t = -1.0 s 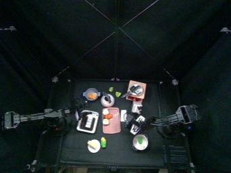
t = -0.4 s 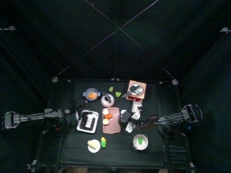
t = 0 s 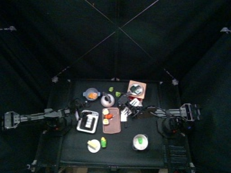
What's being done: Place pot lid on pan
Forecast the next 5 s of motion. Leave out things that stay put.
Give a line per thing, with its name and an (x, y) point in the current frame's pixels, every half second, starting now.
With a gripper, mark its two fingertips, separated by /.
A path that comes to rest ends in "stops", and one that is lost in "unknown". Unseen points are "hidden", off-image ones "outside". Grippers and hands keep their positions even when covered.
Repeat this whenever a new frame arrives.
robot's right gripper: (123, 107)/(127, 103) (128, 91)/(132, 88) (134, 87)/(139, 84) (134, 88)/(138, 85) stops

